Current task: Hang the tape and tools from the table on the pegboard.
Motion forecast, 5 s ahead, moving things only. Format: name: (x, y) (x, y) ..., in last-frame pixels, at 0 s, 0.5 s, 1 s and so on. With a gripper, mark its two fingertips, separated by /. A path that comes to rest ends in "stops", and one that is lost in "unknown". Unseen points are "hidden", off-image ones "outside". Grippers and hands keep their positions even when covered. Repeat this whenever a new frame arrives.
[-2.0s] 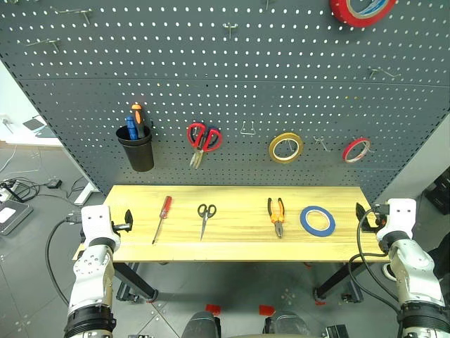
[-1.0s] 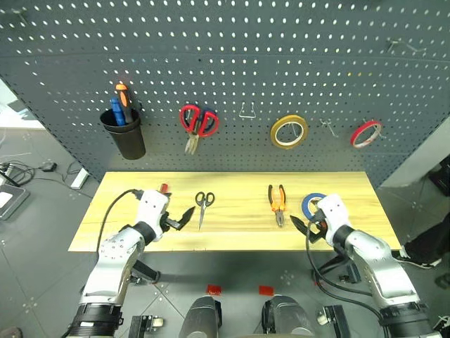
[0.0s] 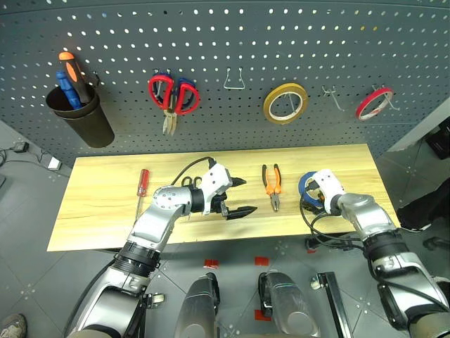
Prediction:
blue tape roll: (316, 188) (326, 165) (339, 137) (352, 109) (340, 112) (341, 114) (341, 113) (340, 113) (340, 112) (337, 113) (336, 112)
orange and black pliers: (272, 187) (273, 187) (274, 187) (275, 187) (273, 187) (275, 187) (274, 186) (274, 186) (275, 185) (274, 178) (259, 151)
left gripper: (247, 182)/(257, 208) (256, 171)/(268, 198) (265, 157)/(279, 185) (274, 144)/(290, 172) (239, 147)/(255, 173) (204, 164)/(217, 189) (196, 166)/(207, 192) (195, 166)/(207, 190) (196, 167)/(209, 191) (194, 162)/(208, 186) (176, 144)/(197, 164)
right gripper: (302, 196)/(310, 187) (310, 177)/(317, 170) (318, 153)/(326, 147) (326, 130)/(335, 123) (291, 159)/(314, 149) (264, 183)/(294, 177) (259, 183)/(287, 179) (264, 180)/(286, 178) (269, 186)/(281, 185) (268, 181)/(278, 180) (254, 158)/(265, 155)

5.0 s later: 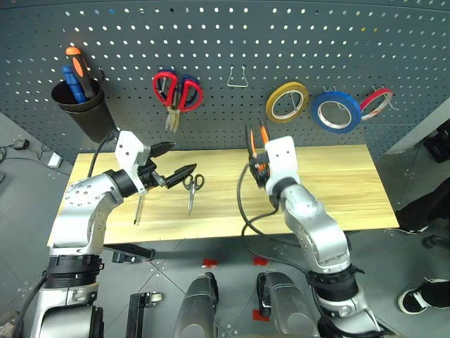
orange and black pliers: (259, 151) (227, 48) (233, 35) (242, 52) (248, 63) (248, 66) (250, 66) (249, 66) (246, 66) (246, 66) (250, 66)
black-handled scissors: (193, 191) (195, 190) (194, 191) (195, 190) (197, 190) (196, 190) (198, 189) (196, 190) (189, 192) (180, 179) (179, 138)
left gripper: (176, 144)/(197, 164) (184, 127)/(210, 146) (199, 118)/(226, 135) (200, 122)/(226, 139) (189, 139)/(216, 152) (178, 165)/(206, 175) (171, 194)/(200, 201) (179, 191)/(203, 195) (181, 196)/(192, 197) (175, 184)/(180, 186) (173, 145)/(179, 147)
right gripper: (254, 158)/(265, 155) (224, 70)/(236, 68) (228, 55)/(239, 52) (238, 77)/(249, 74) (238, 96)/(267, 93) (229, 149)/(256, 137) (214, 213)/(233, 191) (215, 213)/(233, 193) (221, 209)/(238, 187) (225, 198)/(243, 169) (222, 175)/(243, 142)

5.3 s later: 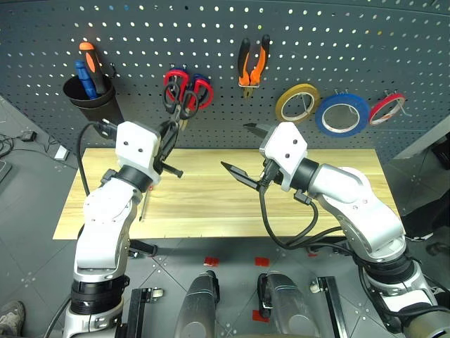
blue tape roll: (342, 115) (343, 115) (340, 114) (334, 113) (335, 106) (342, 99) (344, 97) (343, 101) (339, 113) (337, 124) (336, 127)
orange and black pliers: (252, 66) (250, 66) (249, 66) (244, 66) (242, 57) (242, 45) (239, 43) (242, 47) (250, 63) (256, 77) (252, 82)
black-handled scissors: (179, 113) (178, 106) (177, 109) (172, 110) (168, 102) (164, 93) (161, 92) (165, 94) (177, 99) (188, 105) (188, 111)
red-handled screwdriver: (148, 189) (146, 190) (145, 191) (143, 192) (140, 189) (137, 185) (132, 188) (125, 186) (107, 148) (85, 71) (86, 34)
left gripper: (172, 121)/(178, 123) (173, 114)/(178, 116) (174, 119)/(180, 121) (142, 155)/(164, 157) (120, 177)/(150, 179) (127, 176)/(146, 177) (131, 179)/(139, 180) (126, 176)/(134, 179) (105, 141)/(117, 145) (77, 62)/(94, 65) (76, 20)/(94, 22)
right gripper: (221, 162)/(243, 125) (220, 157)/(244, 123) (217, 152)/(242, 117) (211, 170)/(235, 139) (196, 187)/(220, 158) (184, 193)/(209, 162) (196, 193)/(220, 164) (197, 176)/(221, 145) (194, 154)/(220, 120) (187, 136)/(215, 100) (171, 128)/(198, 89)

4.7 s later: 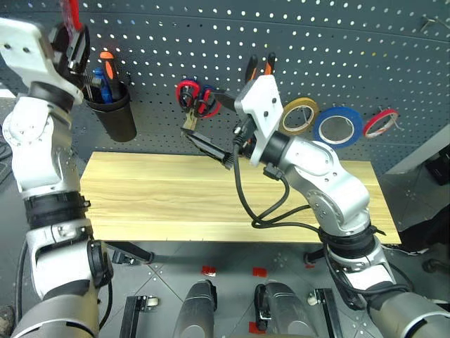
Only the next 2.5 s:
blue tape roll: (337, 127) (333, 128) (327, 131) (324, 134) (323, 141) (314, 145)
orange and black pliers: (258, 81) (251, 84) (249, 89) (249, 94) (251, 103) (245, 111)
black-handled scissors: (191, 108) (188, 113) (188, 116) (189, 119) (195, 128) (191, 134)
red-handled screwdriver: (77, 35) (85, 45) (90, 75) (106, 101) (120, 109) (119, 118)
left gripper: (67, 23)/(86, 25) (76, 34)/(93, 36) (69, 67)/(93, 71) (51, 105)/(94, 111) (54, 167)/(94, 165) (108, 182)/(146, 181)
right gripper: (181, 128)/(210, 92) (168, 129)/(196, 91) (164, 132)/(194, 94) (179, 138)/(208, 103) (246, 161)/(276, 145) (291, 193)/(323, 192)

